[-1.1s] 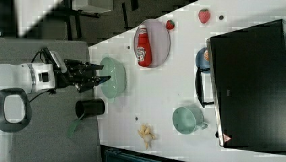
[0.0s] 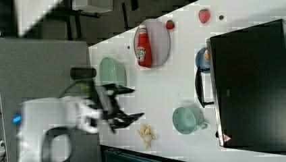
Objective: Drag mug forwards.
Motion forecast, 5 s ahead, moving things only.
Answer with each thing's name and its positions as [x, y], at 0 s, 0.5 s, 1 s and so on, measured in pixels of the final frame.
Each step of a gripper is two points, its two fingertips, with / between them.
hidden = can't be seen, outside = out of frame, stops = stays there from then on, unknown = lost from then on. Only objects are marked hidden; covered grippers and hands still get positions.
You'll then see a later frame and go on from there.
green mug: [189, 119] [189, 119] [189, 119] [188, 118] [188, 116] [187, 111] [186, 102] [185, 89] [185, 75] [183, 64] [181, 54]
black robot gripper: [135, 90]/[144, 114] [155, 92]/[160, 114] [176, 93]/[177, 114] [183, 95]/[183, 110] [186, 98]/[185, 106] [189, 95]/[187, 100] [191, 87]/[188, 92] [189, 72]/[187, 77] [186, 58]/[186, 62] [184, 48]/[184, 52] [181, 38]/[182, 41]

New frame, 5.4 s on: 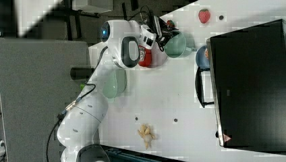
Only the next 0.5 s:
black robot gripper: [179, 30]/[180, 32] [174, 23]/[177, 35]

